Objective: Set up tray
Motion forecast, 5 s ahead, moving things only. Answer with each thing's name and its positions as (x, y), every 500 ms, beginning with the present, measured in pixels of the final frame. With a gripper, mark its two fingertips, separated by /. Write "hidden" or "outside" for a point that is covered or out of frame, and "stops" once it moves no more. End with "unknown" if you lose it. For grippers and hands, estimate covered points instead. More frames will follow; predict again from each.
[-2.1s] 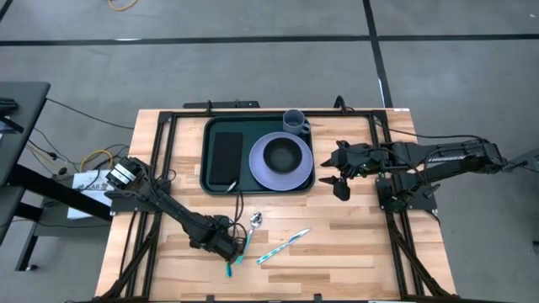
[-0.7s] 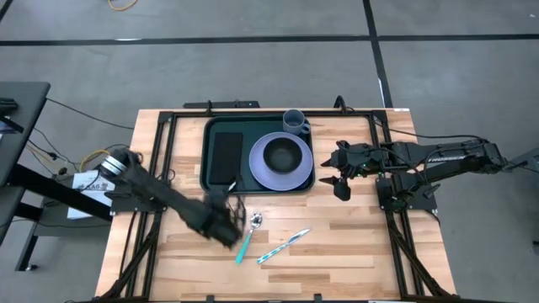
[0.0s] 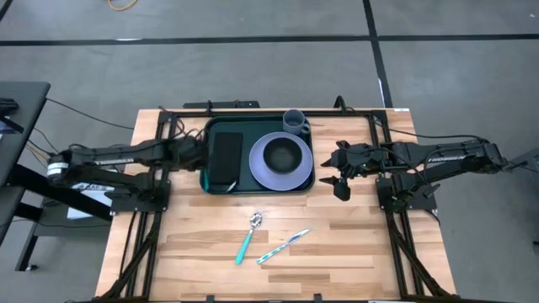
iridescent fork with teal handle: (205, 164) (213, 159) stops
spoon with teal handle: (248, 237) (248, 237) (248, 237) (248, 237) (248, 237) (248, 237) (248, 237) (248, 237) (248, 237) (245, 236) (236, 210)
robot's left gripper: (206, 163)/(206, 163) (220, 157)/(220, 157) (217, 155)/(217, 155) (216, 154)/(217, 154) (230, 158)/(231, 159) (246, 206)/(247, 206) (244, 231)/(250, 234) (245, 233)/(251, 237) (245, 237)/(251, 242) (243, 237)/(244, 237) (237, 221)/(238, 221)

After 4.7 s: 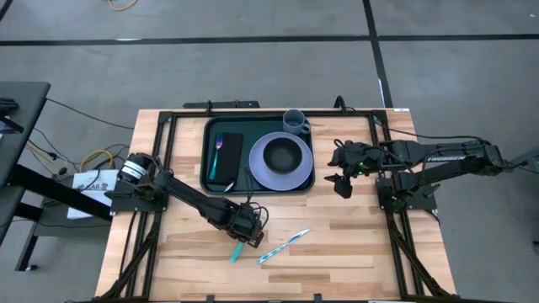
spoon with teal handle: (243, 236) (231, 192) (224, 162) (226, 155) stops
robot's left gripper: (242, 235)/(243, 236) (233, 199)/(235, 199) (223, 149)/(224, 149) (230, 157)/(231, 157) (228, 158)/(229, 158) (224, 156)/(226, 156) (221, 154)/(227, 155) (255, 191)/(259, 195) (265, 228)/(268, 234) (271, 243)/(275, 253) (270, 239)/(276, 249)
robot's right gripper: (324, 178)/(327, 166) (325, 178)/(327, 166) (325, 178)/(327, 166) (318, 173)/(320, 160) (316, 164)/(319, 151) (316, 164)/(319, 151) (316, 165)/(320, 151) (318, 166)/(322, 153) stops

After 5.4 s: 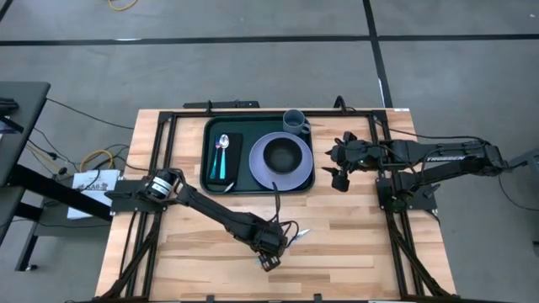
knife with blue patterned handle: (284, 246) (284, 246) (284, 246) (284, 245) (284, 242) (272, 220) (253, 186) (235, 152) stops
robot's left gripper: (265, 245)/(270, 254) (265, 252)/(270, 262) (265, 250)/(270, 260) (266, 250)/(268, 255) (265, 250)/(265, 251) (257, 242)/(258, 243) (238, 207)/(239, 207) (233, 175)/(234, 175) (233, 165)/(234, 165) (233, 171)/(234, 171) (230, 170)/(238, 170)

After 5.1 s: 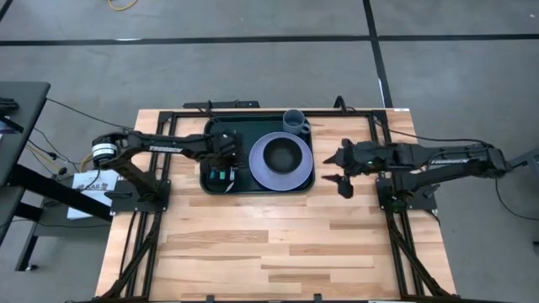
robot's left gripper: (231, 169)/(238, 168) (230, 147)/(237, 145) (224, 129)/(230, 128) (223, 127)/(229, 127) (224, 129)/(230, 130) (230, 139)/(234, 141) (225, 170)/(228, 178) (215, 198)/(212, 206) (208, 194)/(204, 204) (207, 188)/(203, 198) (210, 193)/(206, 203)
robot's right gripper: (322, 175)/(324, 162) (327, 179)/(325, 166) (342, 174)/(340, 160) (343, 169)/(343, 155) (336, 169)/(339, 156) stops

